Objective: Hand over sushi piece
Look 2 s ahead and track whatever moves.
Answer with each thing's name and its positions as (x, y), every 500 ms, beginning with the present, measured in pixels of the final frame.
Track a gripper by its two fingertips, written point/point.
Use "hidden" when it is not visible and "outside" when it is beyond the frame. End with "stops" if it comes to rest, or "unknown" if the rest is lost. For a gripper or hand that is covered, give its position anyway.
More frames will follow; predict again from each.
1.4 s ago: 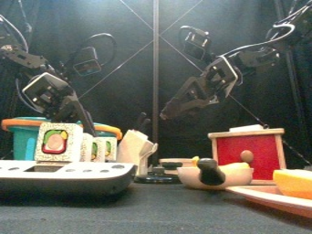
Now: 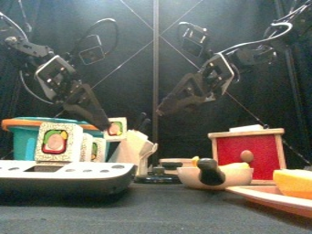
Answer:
square sushi piece: (115, 129) (141, 113) (155, 107) (156, 109) (156, 109)
left gripper: (108, 129)/(111, 128) (134, 110)/(136, 111) (147, 104)/(148, 106) stops
right gripper: (157, 111)/(160, 115) (153, 97)/(155, 106) (156, 97)/(157, 106) (155, 100)/(157, 105) (155, 100)/(157, 105)

